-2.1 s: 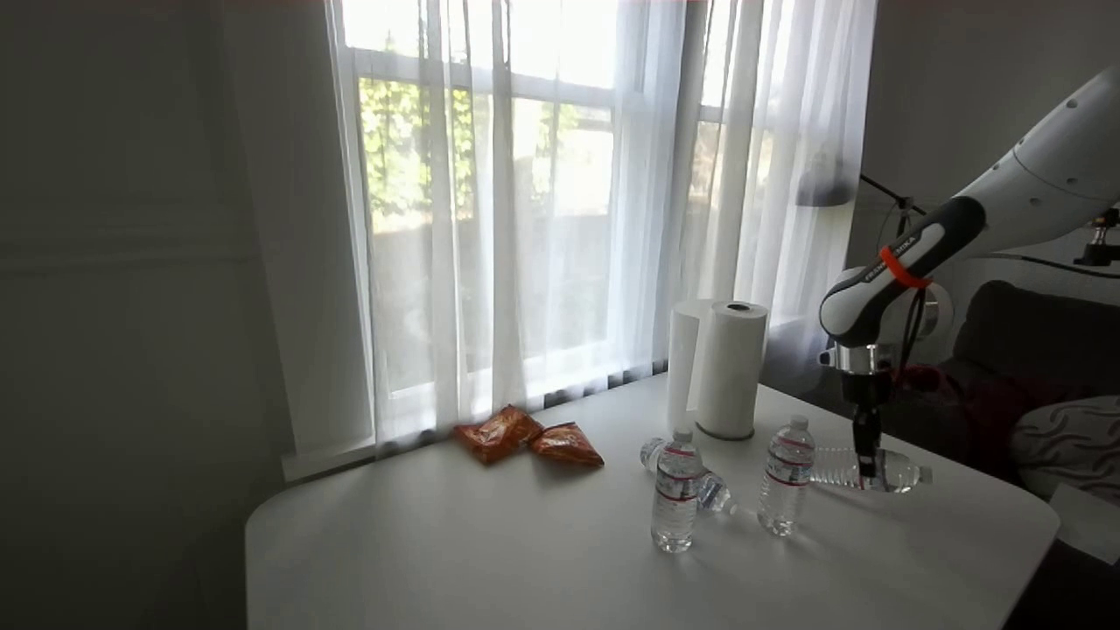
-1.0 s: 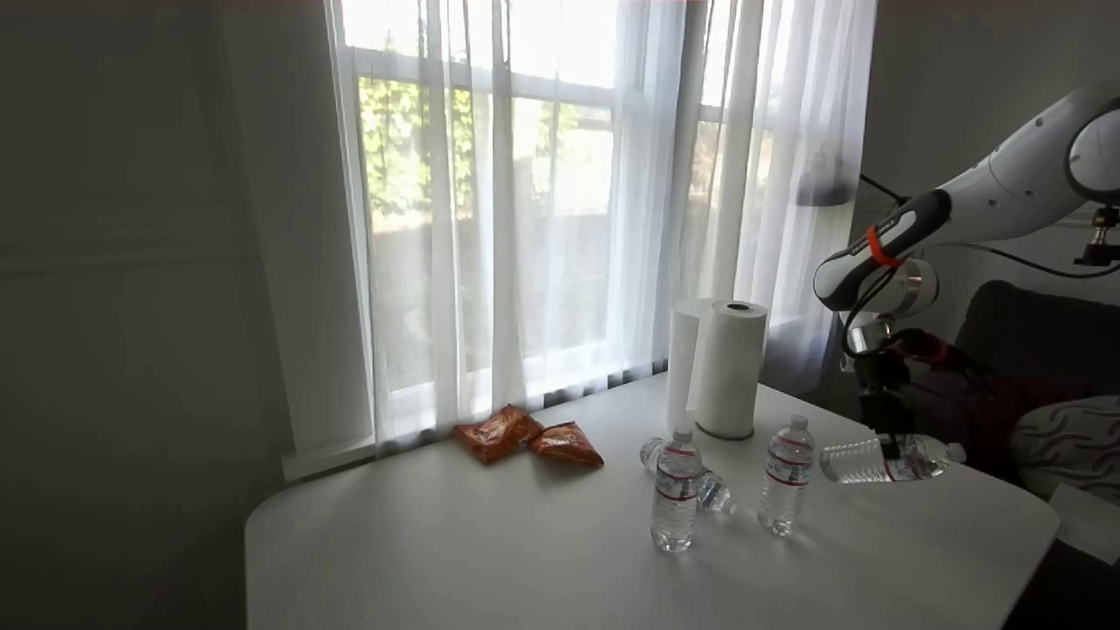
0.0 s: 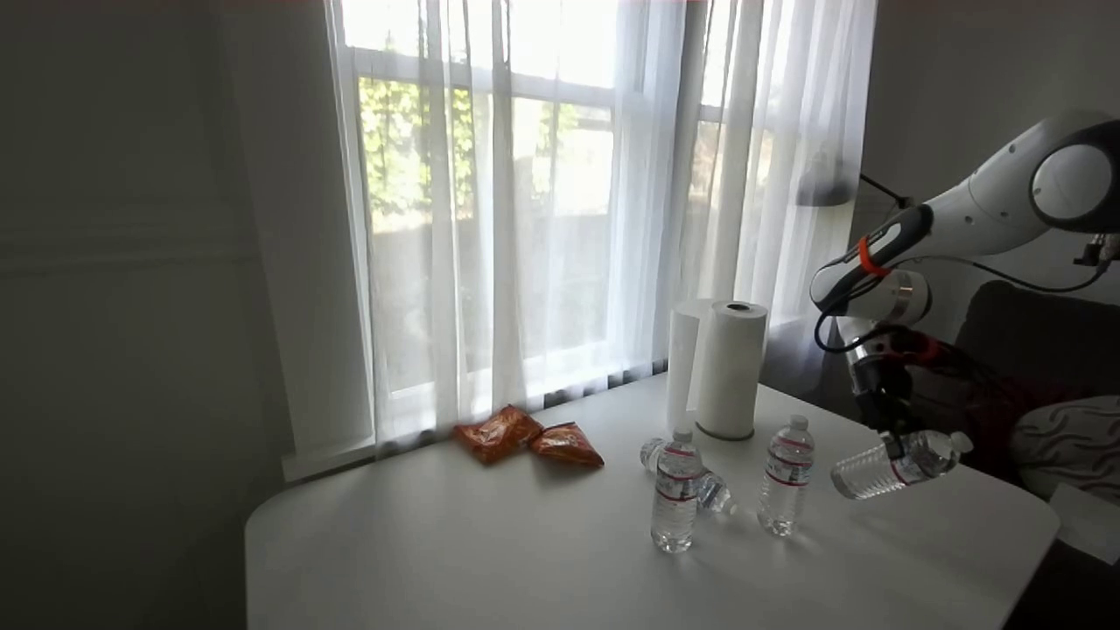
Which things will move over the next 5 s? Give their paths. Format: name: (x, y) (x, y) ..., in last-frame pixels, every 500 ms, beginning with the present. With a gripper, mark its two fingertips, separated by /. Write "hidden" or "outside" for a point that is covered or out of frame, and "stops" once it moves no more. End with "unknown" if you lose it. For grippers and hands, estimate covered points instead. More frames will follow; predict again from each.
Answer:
clear water bottle: (898, 466) (903, 474) (908, 482) stops
gripper: (923, 469)/(903, 460) (941, 475)/(916, 466) (940, 478)/(914, 473) (938, 481)/(910, 479) (932, 479)/(901, 479) (936, 473)/(881, 474) (918, 461)/(866, 463) (892, 437)/(845, 439) (887, 422)/(842, 423) (868, 404)/(829, 405) (822, 399)/(791, 404)

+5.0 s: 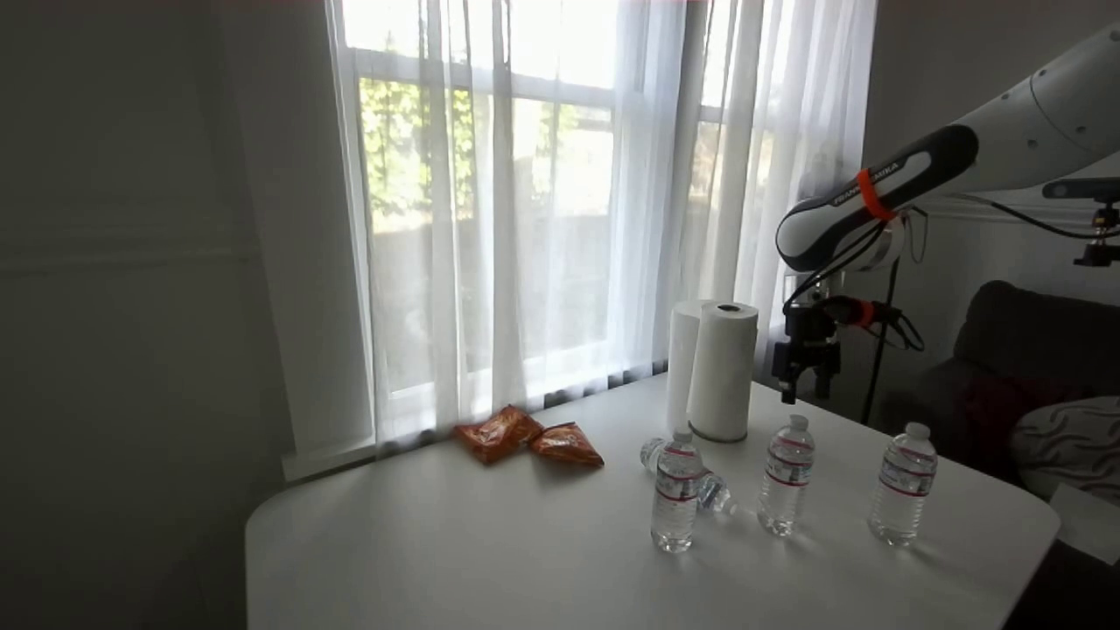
clear water bottle: (688, 476) (688, 476) (688, 476) (688, 476) (688, 476) (684, 472) (688, 469) (704, 452) (724, 430) stops
gripper: (822, 399)/(791, 404) (766, 416)/(741, 427) (738, 443)/(715, 457) (722, 463)/(699, 479) (715, 478)/(694, 493) (706, 482)/(693, 491) (708, 480)/(696, 489) (723, 458)/(709, 464) (750, 438)/(731, 438) (751, 437)/(732, 436) (746, 446)/(726, 444)

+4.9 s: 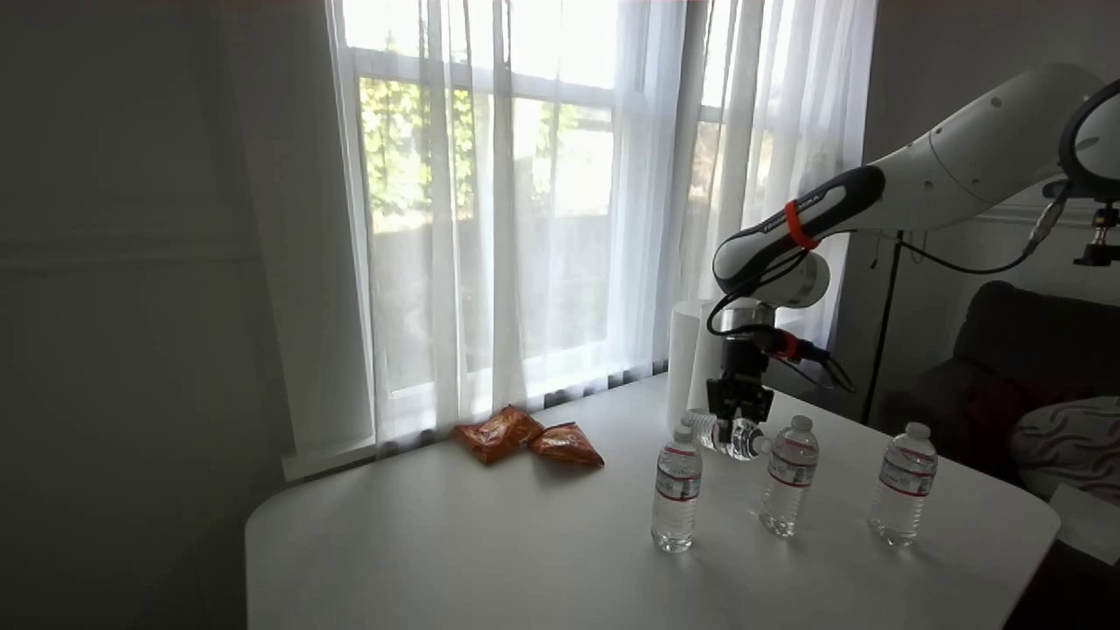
clear water bottle: (725, 436) (718, 431) (719, 434) (716, 432) (713, 429) (707, 430) stops
gripper: (749, 446)/(729, 444) (739, 442)/(716, 436) (738, 448)/(715, 440) (734, 446)/(710, 432) (728, 441)/(703, 425) (722, 435)/(698, 419) (715, 436)/(693, 420) (709, 432)/(688, 416) (708, 433)/(688, 418) (713, 435)/(687, 417) (722, 433)/(687, 408)

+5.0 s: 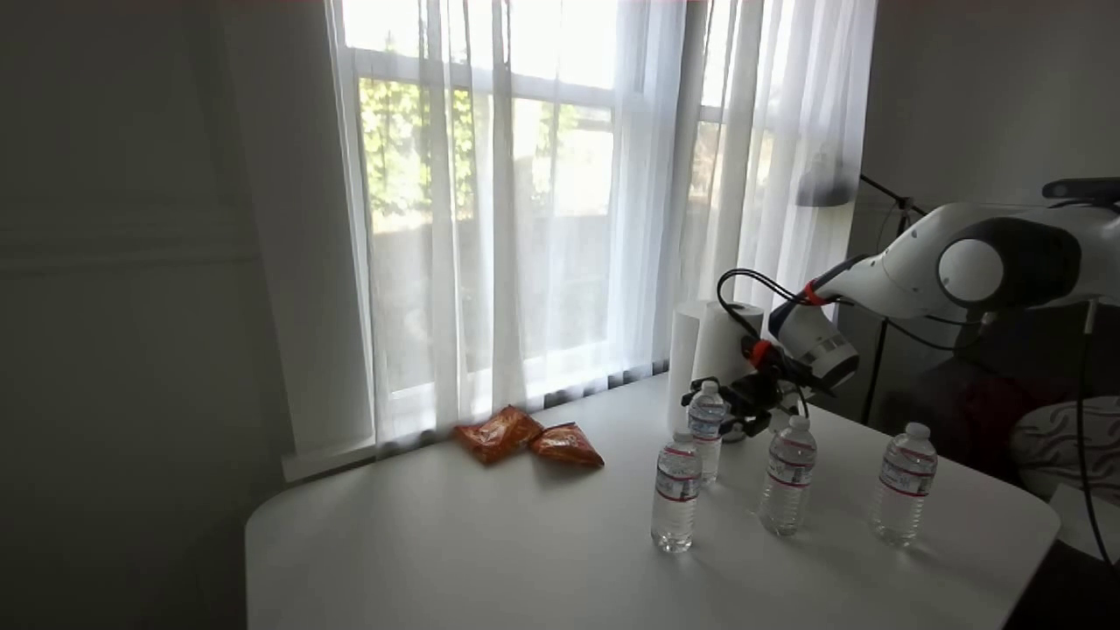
gripper: (722, 433)/(687, 408) (722, 425)/(686, 400) (724, 411)/(686, 387) (738, 403)/(696, 380) (757, 392)/(710, 369) (767, 377)/(718, 353) (796, 359)/(743, 342) (812, 342)/(761, 336) (788, 328)/(742, 322) (798, 322)/(752, 315) (807, 317)/(760, 309)

